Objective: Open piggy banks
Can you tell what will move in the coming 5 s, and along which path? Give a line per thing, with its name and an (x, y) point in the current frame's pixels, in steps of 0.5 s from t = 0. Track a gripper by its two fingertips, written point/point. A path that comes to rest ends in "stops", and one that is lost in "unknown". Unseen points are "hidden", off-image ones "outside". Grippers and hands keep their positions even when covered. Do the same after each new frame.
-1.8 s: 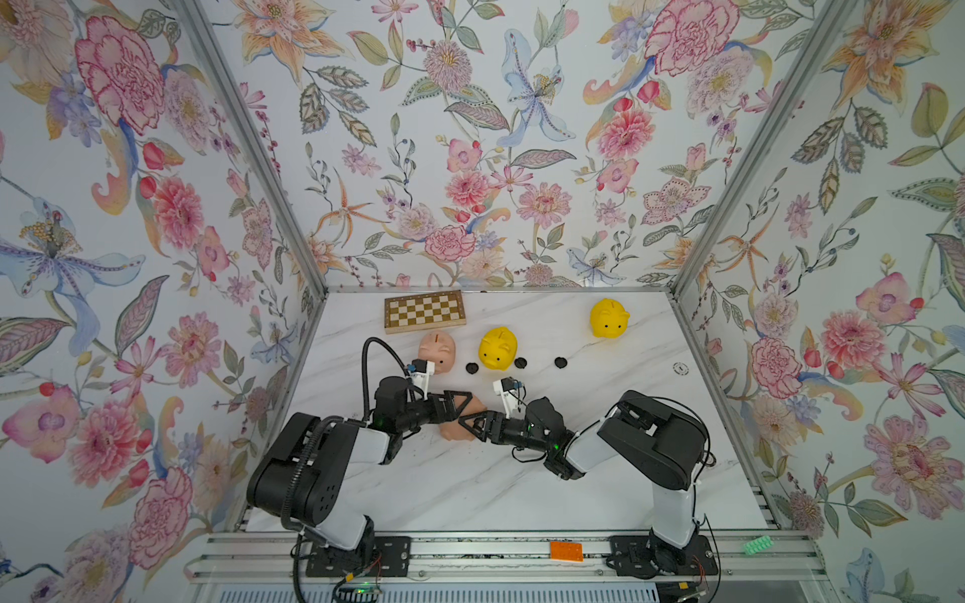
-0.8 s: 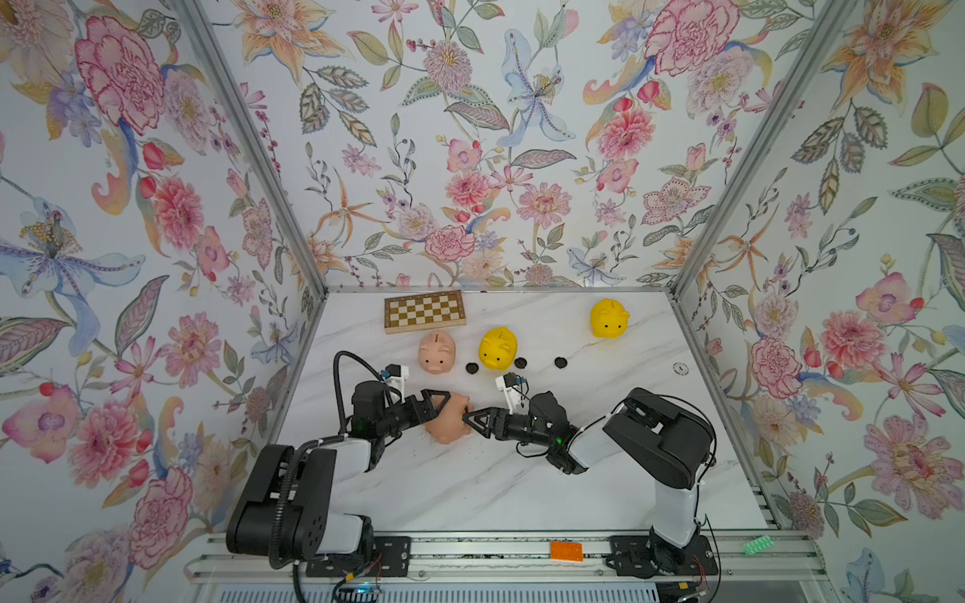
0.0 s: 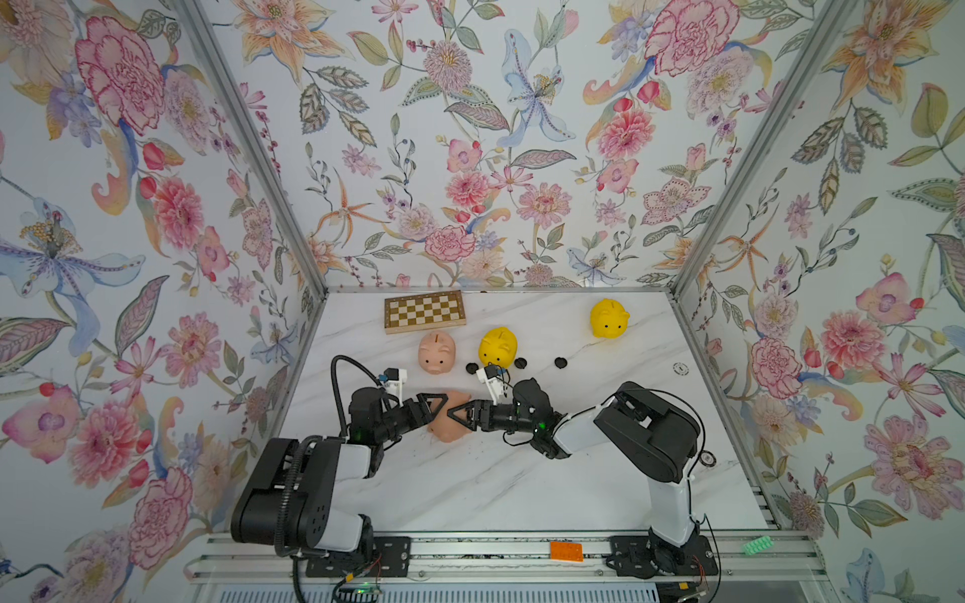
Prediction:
pink piggy bank: (449, 415) (448, 413) (448, 411) (449, 408) (450, 406) (451, 406) (452, 406) (452, 403) (475, 378) (507, 370) (533, 352)
robot's left gripper: (433, 404)/(447, 397) (429, 402)/(443, 395) (428, 403)/(445, 394) (421, 407)/(441, 395) (425, 413)/(438, 399) (431, 409)/(438, 398) (430, 409)/(438, 398) (429, 403)/(436, 394) (447, 368)/(464, 367) (477, 357)/(502, 360) (521, 334)/(551, 340)
robot's right gripper: (448, 413)/(459, 412) (443, 408)/(454, 410) (446, 412)/(458, 414) (448, 412)/(459, 414) (451, 411)/(461, 414) (452, 411)/(462, 414) (459, 411)/(469, 415) (486, 392)/(509, 391) (539, 377)/(574, 375) (587, 375)/(622, 384) (594, 382)/(626, 393)

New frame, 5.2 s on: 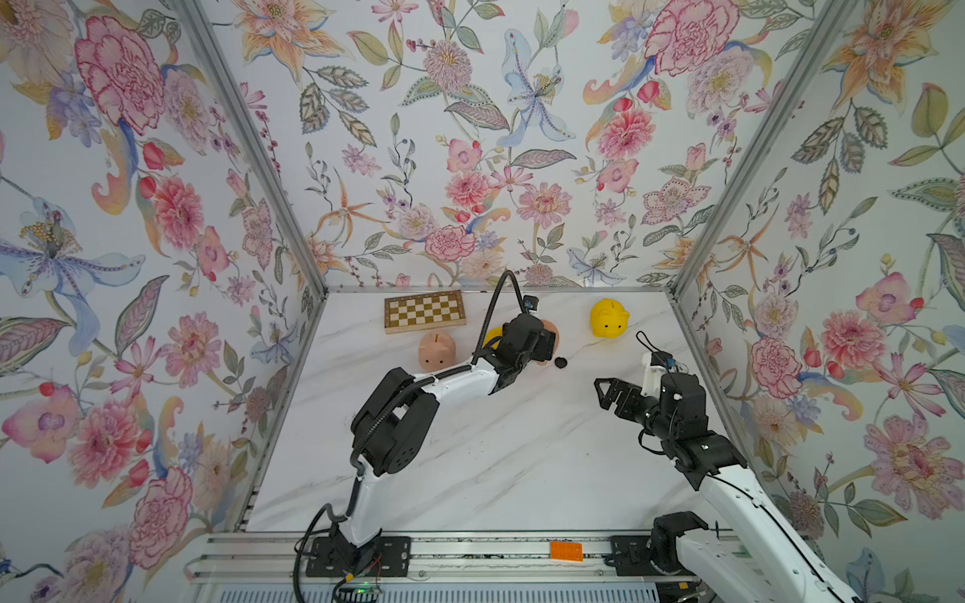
yellow piggy bank: (609, 318) (609, 318) (609, 318) (609, 318) (609, 318) (609, 318) (609, 318) (608, 320) (606, 320) (596, 333) (572, 360)
robot's left gripper: (522, 326)/(552, 332) (533, 313)/(562, 318) (531, 322)/(560, 326) (528, 325)/(562, 330) (514, 313)/(553, 320) (478, 361)/(518, 374) (465, 359)/(506, 377) (461, 360)/(501, 379) (456, 367)/(494, 384) (446, 359)/(486, 372) (442, 350)/(482, 360)
robot's right gripper: (597, 382)/(628, 392) (600, 387)/(631, 398) (598, 388)/(629, 398) (599, 375)/(632, 387) (606, 337)/(642, 348) (610, 301)/(646, 307) (599, 310)/(632, 313) (596, 310)/(627, 311) (595, 316)/(625, 317) (592, 318)/(619, 318) (565, 357)/(595, 354)

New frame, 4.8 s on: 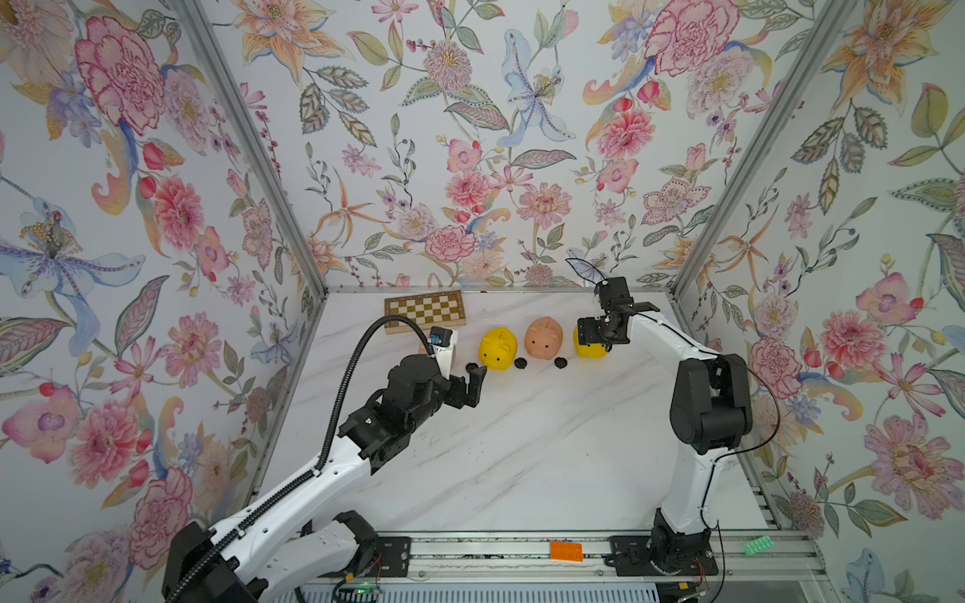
yellow piggy bank: (591, 341) (550, 381) (525, 419) (523, 433) (522, 430) (522, 430) (519, 430) (503, 434) stops
robot's left gripper: (445, 355)/(485, 368) (441, 358)/(480, 366) (413, 362)/(454, 361) (398, 365)/(439, 358) (407, 358)/(448, 354) (430, 365)/(468, 368) (437, 363)/(475, 370) (440, 365)/(477, 372) (454, 386)/(487, 395) (466, 416)/(498, 429) (478, 425)/(508, 447)
robot's right gripper: (581, 335)/(609, 335) (538, 378)/(571, 373) (511, 412)/(544, 405) (513, 431)/(548, 423) (510, 409)/(544, 404) (546, 394)/(582, 396) (542, 417)/(579, 417) (526, 437)/(562, 433) (527, 437)/(563, 433) (552, 414)/(587, 416) (551, 413)/(585, 415)

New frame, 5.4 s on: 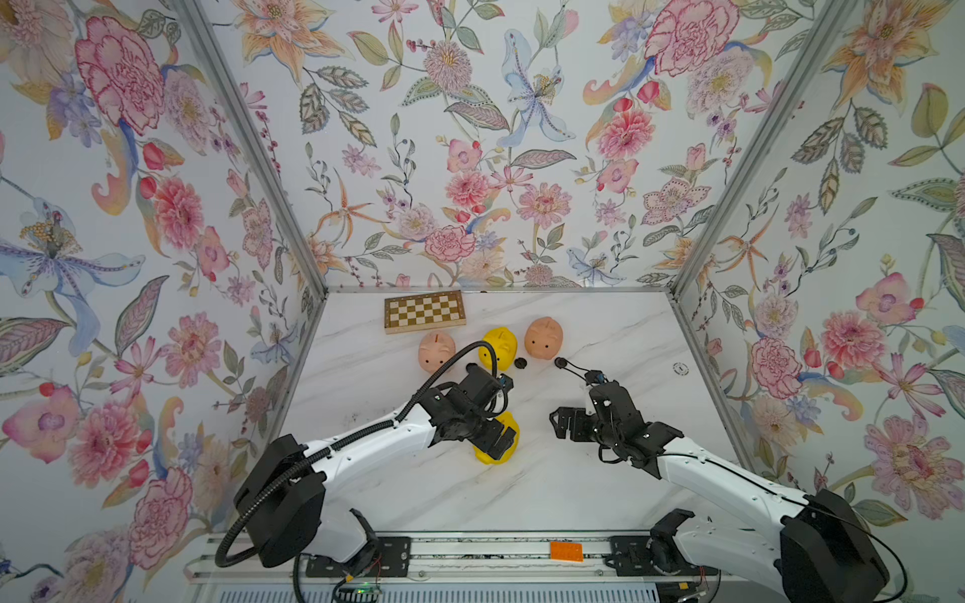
yellow piggy bank: (496, 439) (498, 440) (507, 440) (524, 434) (525, 431) (519, 435) (512, 438) stops
robot's left gripper: (480, 420)/(511, 444) (482, 426)/(512, 452) (490, 429)/(516, 452) (515, 424)/(541, 441) (499, 432)/(523, 433) (495, 425)/(521, 426) (492, 423)/(519, 425) (492, 418)/(519, 425) stops
robot's right gripper: (551, 417)/(585, 418) (554, 417)/(588, 418) (563, 424)/(596, 426) (568, 416)/(599, 420) (559, 424)/(583, 426) (549, 431)/(572, 431) (538, 443)/(561, 443) (541, 444)/(557, 444) (535, 444)/(548, 443) (532, 442)/(541, 440) (529, 438)/(538, 436)

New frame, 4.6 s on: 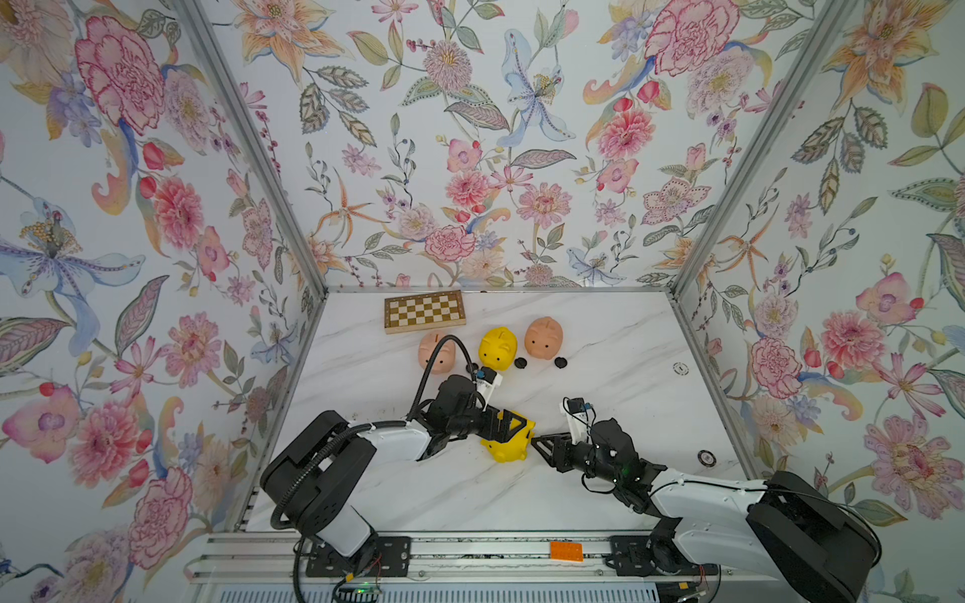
robot's left gripper: (500, 414)/(526, 423) (496, 414)/(517, 420) (496, 414)/(517, 420) (496, 413)/(516, 419) (494, 410)/(514, 415) (492, 407)/(512, 412) stops
robot's right gripper: (532, 441)/(541, 439) (528, 437)/(537, 436) (522, 437)/(529, 435) (517, 439)/(520, 437) (513, 439)/(514, 438) (510, 436)/(511, 436) (508, 433)/(509, 432) (508, 434)/(509, 433) (508, 437)/(509, 436) (509, 438)/(510, 437) (511, 448)/(512, 447)

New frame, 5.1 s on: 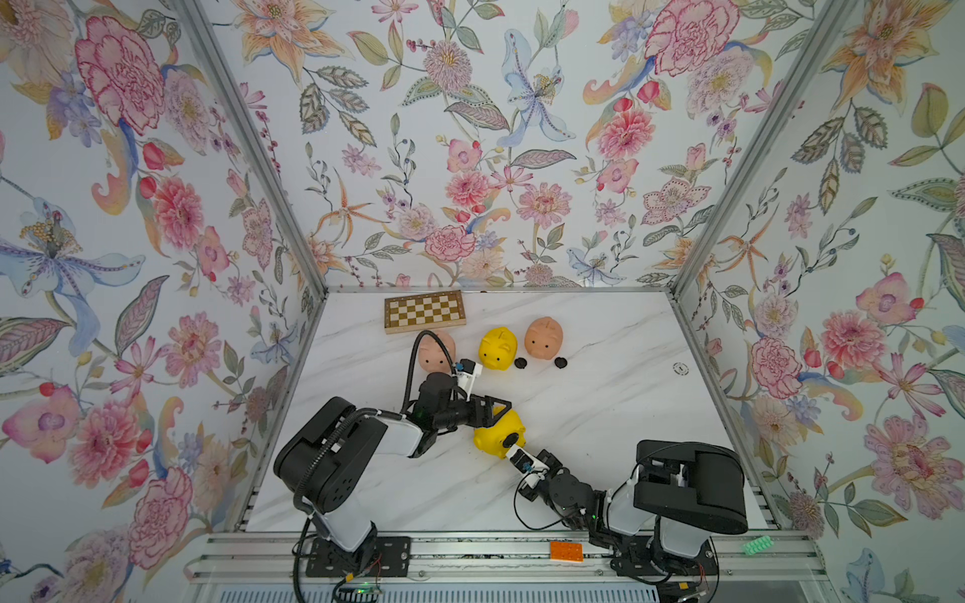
yellow piggy bank: (498, 433) (498, 433) (498, 432) (498, 431) (494, 428) (492, 425) (492, 424) (492, 424) (495, 429) (511, 443) (529, 439)
robot's right gripper: (512, 449)/(513, 448) (513, 449)/(518, 444) (508, 448)/(515, 441) (508, 441)/(516, 435) (504, 433)/(507, 431) (503, 430)/(504, 430) (502, 430)/(502, 429) (500, 433)/(501, 432) (502, 443)/(503, 442) (523, 450)/(524, 448) (542, 443)/(543, 442)

